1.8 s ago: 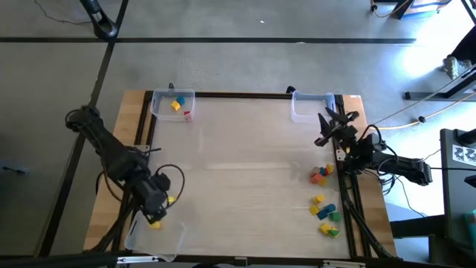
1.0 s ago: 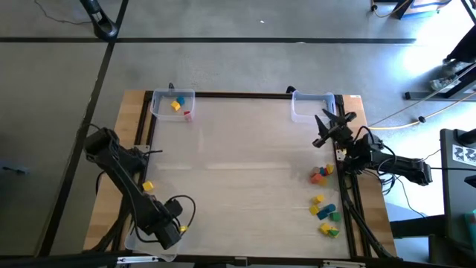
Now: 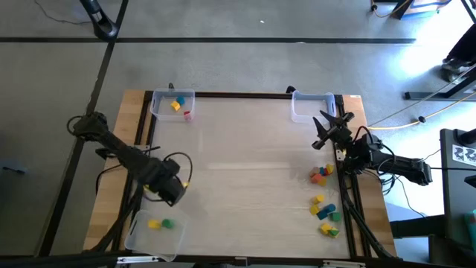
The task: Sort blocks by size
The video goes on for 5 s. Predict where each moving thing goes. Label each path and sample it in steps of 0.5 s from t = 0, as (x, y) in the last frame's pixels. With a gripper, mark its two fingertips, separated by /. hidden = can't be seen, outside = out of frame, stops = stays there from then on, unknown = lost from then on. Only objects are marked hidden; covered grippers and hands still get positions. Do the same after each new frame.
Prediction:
yellow cube: (148, 186) (148, 186) (148, 186) (148, 186) (148, 186) (157, 182) (165, 178) (168, 176) hidden hidden hidden
robot's left gripper: (159, 183)/(164, 189) (148, 186)/(148, 186) (153, 191)/(153, 191) (145, 184)/(145, 184) (149, 188)/(149, 188) (164, 181)/(164, 181) (169, 171)/(170, 172) (164, 171)/(173, 176) (167, 175)/(174, 178) (180, 166)/(184, 169) (188, 116)/(193, 120)

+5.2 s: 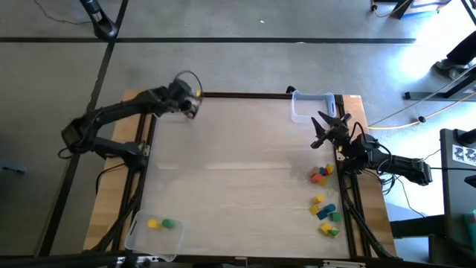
natural wood cylinder: (315, 172) (315, 172) (315, 172) (315, 172) (315, 172) hidden hidden hidden hidden hidden (234, 130)
robot's left gripper: (182, 100)/(187, 103) (175, 96)/(182, 100) (186, 81)/(194, 87) (198, 89)/(204, 98) (203, 99)/(208, 109) (206, 105)/(210, 115) (207, 105)/(210, 115) (207, 104)/(211, 114) (214, 111)/(216, 123) (227, 125)/(225, 138) (235, 126)/(233, 138)
robot's right gripper: (312, 118)/(318, 112) (310, 119)/(316, 114) (310, 119)/(314, 113) (304, 134)/(309, 130) (314, 164)/(321, 161) (312, 171)/(321, 167) (311, 173)/(320, 169) (311, 171)/(317, 169) (282, 154)/(286, 150) (247, 136)/(248, 130) (235, 134)/(236, 128)

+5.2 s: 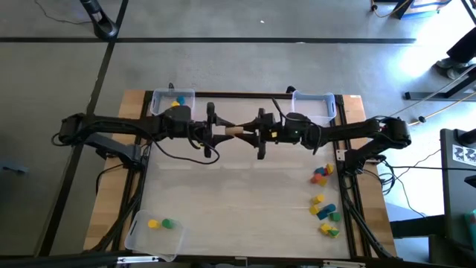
natural wood cylinder: (234, 130) (232, 131) (204, 150) (190, 170) hidden hidden hidden hidden (167, 234) stops
robot's left gripper: (235, 127)/(234, 136) (232, 127)/(231, 133) (202, 146)/(201, 153) (176, 186)/(175, 192) (162, 222)/(161, 228) (164, 232)/(163, 239) (166, 230)/(164, 241) (172, 210)/(170, 222) (194, 163)/(194, 174) (213, 150)/(213, 160) (218, 146)/(219, 157)
robot's right gripper: (235, 134)/(236, 128) (240, 137)/(240, 126) (257, 137)/(259, 125) (258, 134)/(263, 123) (256, 133)/(261, 124) (255, 136)/(260, 128) (255, 136)/(260, 128) (263, 140)/(268, 131) (300, 153)/(309, 147) (314, 168)/(324, 163) (314, 176)/(324, 169)

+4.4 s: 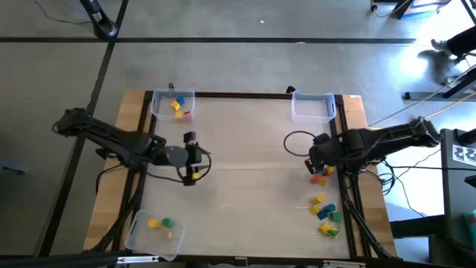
long red cylinder: (316, 179) hidden hidden hidden (269, 166) (240, 156) (233, 153) (233, 155) (213, 171) (185, 197) (163, 225)
robot's left gripper: (210, 154)/(210, 165) (218, 145)/(219, 155) (218, 149)/(218, 160) (218, 149)/(218, 160) (224, 153)/(223, 163) (232, 149)/(232, 160) (234, 148)/(233, 158) (234, 151)/(233, 158) (211, 165)/(210, 172) (185, 193)/(183, 200) (158, 227)/(157, 233)
robot's right gripper: (314, 165)/(325, 160) (314, 175)/(324, 169) (311, 181)/(321, 176) (312, 180)/(317, 177) (264, 168)/(267, 163) (236, 157)/(237, 152) (234, 156)/(234, 150) (234, 159)/(235, 148) (245, 168)/(245, 152) (241, 168)/(243, 154) (238, 179)/(241, 166)

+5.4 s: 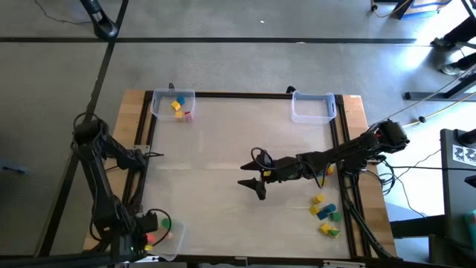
robot's left gripper: (147, 234)/(147, 241) (150, 232)/(150, 238) (147, 230)/(148, 241) (168, 211)/(168, 223) (191, 187)/(189, 198) (209, 169)/(207, 179) (218, 150)/(217, 160) stops
robot's right gripper: (238, 181)/(241, 168) (238, 181)/(241, 168) (239, 180)/(242, 167) (254, 178)/(258, 165) (294, 162)/(304, 154) (316, 162)/(322, 159) (323, 170)/(323, 170) (313, 173)/(313, 173) (301, 165)/(302, 165) (311, 172)/(319, 166) (310, 179)/(320, 171)

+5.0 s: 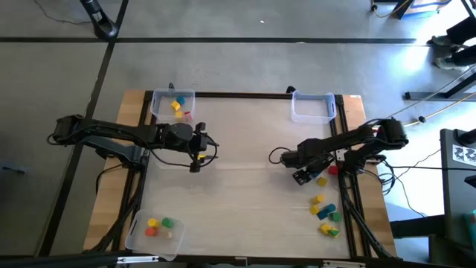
small blue block: hidden hidden (249, 136) (235, 127) (225, 122) (223, 123) (213, 112) (203, 100) hidden hidden hidden
robot's left gripper: (219, 147)/(218, 157) (219, 147)/(217, 157) (211, 138)/(210, 149) (204, 120)/(205, 132) (220, 115)/(221, 129) (228, 122)/(228, 133) (227, 121)/(227, 128) (206, 97)/(209, 103) (182, 91)/(187, 95) (176, 93)/(183, 98) (183, 93)/(191, 100)
robot's right gripper: (310, 179)/(320, 171) (307, 175)/(311, 171) (258, 145)/(261, 140) (224, 122)/(226, 117) (222, 127)/(222, 122) (223, 129)/(223, 125) (225, 130)/(225, 125) (240, 126)/(242, 118) (243, 126)/(245, 118) (244, 127)/(246, 119) (265, 134)/(269, 127)

